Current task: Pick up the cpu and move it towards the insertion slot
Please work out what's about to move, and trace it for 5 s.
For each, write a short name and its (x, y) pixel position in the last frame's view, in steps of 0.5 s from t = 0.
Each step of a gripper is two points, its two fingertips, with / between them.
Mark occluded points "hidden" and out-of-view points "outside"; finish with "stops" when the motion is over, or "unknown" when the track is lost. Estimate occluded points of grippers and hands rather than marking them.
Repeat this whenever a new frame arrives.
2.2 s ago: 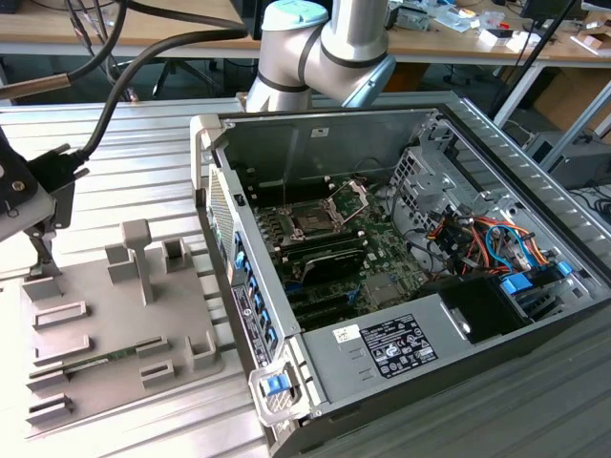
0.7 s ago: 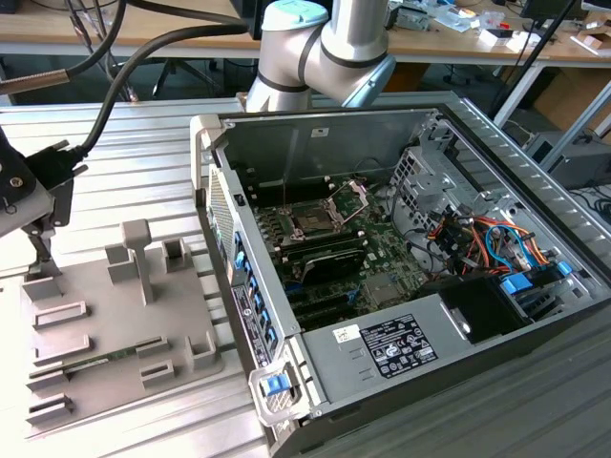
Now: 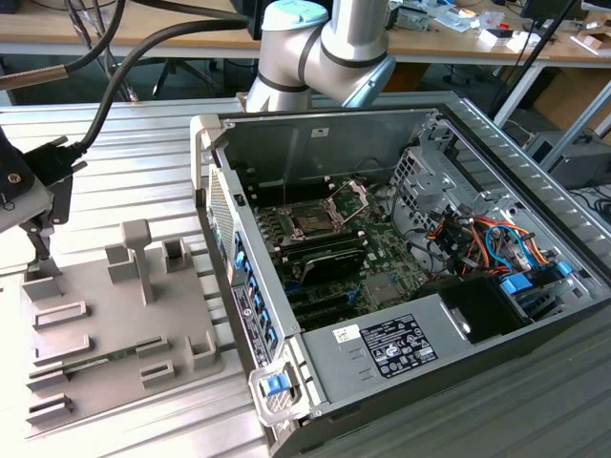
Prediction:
silver CPU chip: (11, 253) (9, 250) (7, 247) (5, 245) (3, 243) (2, 241) (0, 238) (0, 237) stops
gripper: (44, 252)/outside (44, 251)/outside (42, 247)/outside (41, 245)/outside (40, 242)/outside (39, 240)/outside (38, 238)/outside (37, 237)/outside (36, 236)/outside stops

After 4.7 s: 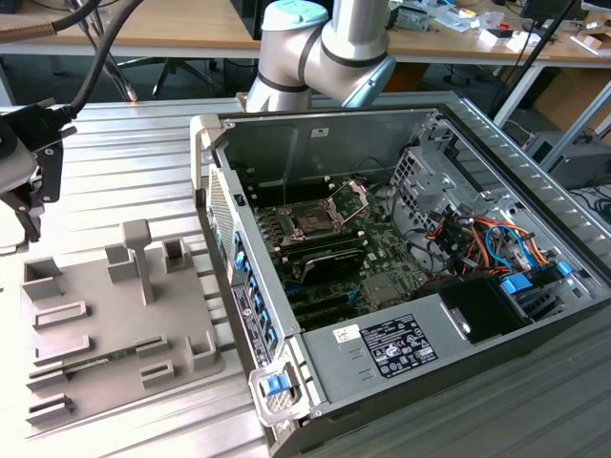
silver CPU chip: (0, 234) (0, 232) (0, 229) (0, 227) (0, 224) (0, 222) (0, 220) (0, 218) (0, 215) (0, 212) (0, 209)
gripper: (35, 234)/outside (34, 232)/outside (33, 230)/outside (31, 226)/outside (31, 224)/outside (29, 222)/outside (29, 221)/outside (28, 219)/outside (26, 216)/outside stops

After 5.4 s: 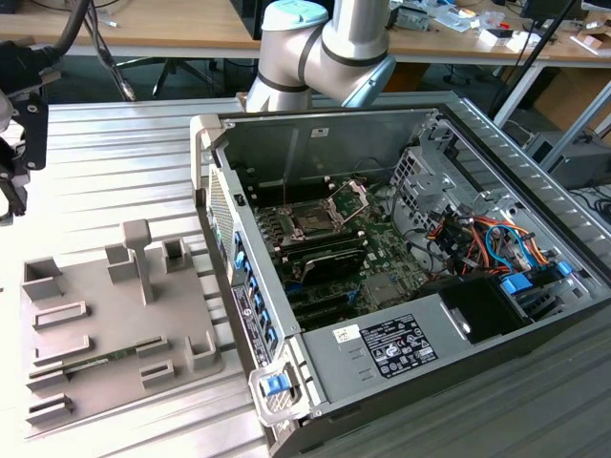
silver CPU chip: (0, 206) (0, 203) (0, 200) (0, 196) (0, 193) (0, 191) (0, 191) (0, 191) (2, 189) stops
gripper: (22, 208)/outside (21, 205)/outside (19, 202)/outside (17, 198)/outside (15, 194)/outside (15, 193)/outside (14, 192)/outside (14, 192)/outside (24, 191)/outside (34, 190)/outside (48, 188)/outside

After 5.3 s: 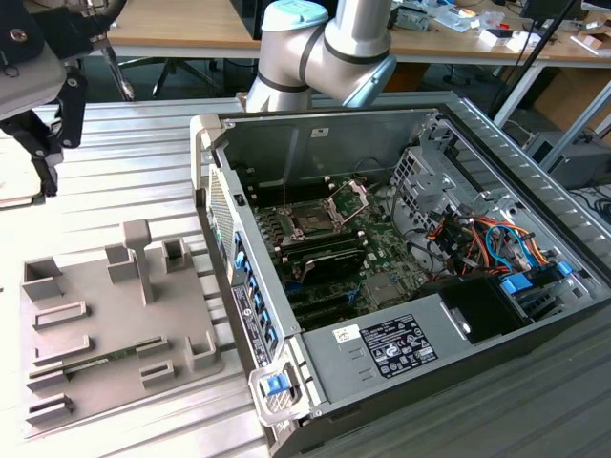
silver CPU chip: (7, 185) (17, 184) (27, 183) (37, 182) (44, 181) (51, 181) (57, 180) (62, 180) (67, 179) (73, 179) (79, 178)
gripper: (52, 188)/outside (63, 187)/outside (70, 186)/(4, 196) (79, 185)/(15, 194) (85, 184)/(21, 194) (91, 183)/(28, 193) (94, 183)/(31, 192) (100, 182)/(37, 191) (104, 182)/(42, 191) (107, 181)/(45, 191) (110, 181)/(49, 190)

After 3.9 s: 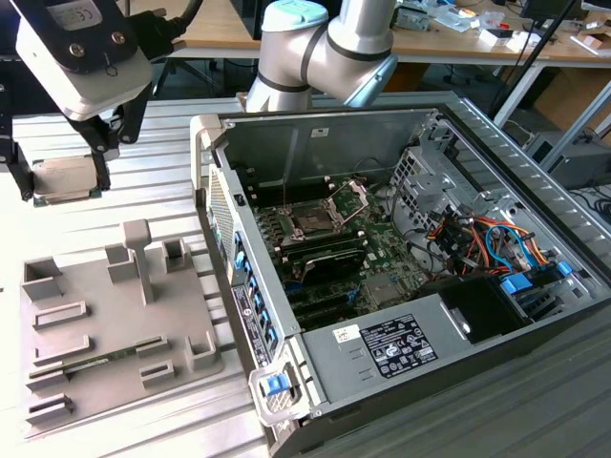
silver CPU chip: (66, 179) (72, 179) (77, 178) (83, 178) (89, 177) (96, 176) (103, 176) (110, 175) (116, 175) (125, 174) (130, 173)
gripper: (103, 182)/(41, 191) (106, 181)/(44, 191) (110, 181)/(48, 190) (114, 181)/(53, 190) (125, 179)/(65, 188) (132, 178)/(73, 187) (136, 178)/(78, 187) (143, 177)/(85, 186) (149, 176)/(92, 185) (156, 176)/(99, 184) (160, 175)/(104, 183)

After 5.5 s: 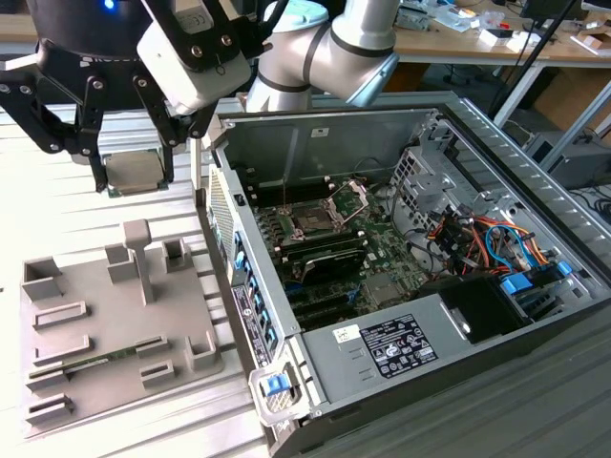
silver CPU chip: (135, 173) (139, 172) (143, 172) (147, 172) (150, 172) (153, 171) (156, 171) (158, 171) (162, 170) (167, 170) (170, 170)
gripper: (164, 175)/(108, 183) (168, 174)/(113, 182) (172, 174)/(117, 182) (176, 173)/(121, 181) (178, 173)/(124, 181) (181, 173)/(127, 181) (184, 172)/(130, 180) (186, 172)/(132, 180) (189, 172)/(136, 180) (193, 172)/(140, 180) (196, 172)/(144, 180)

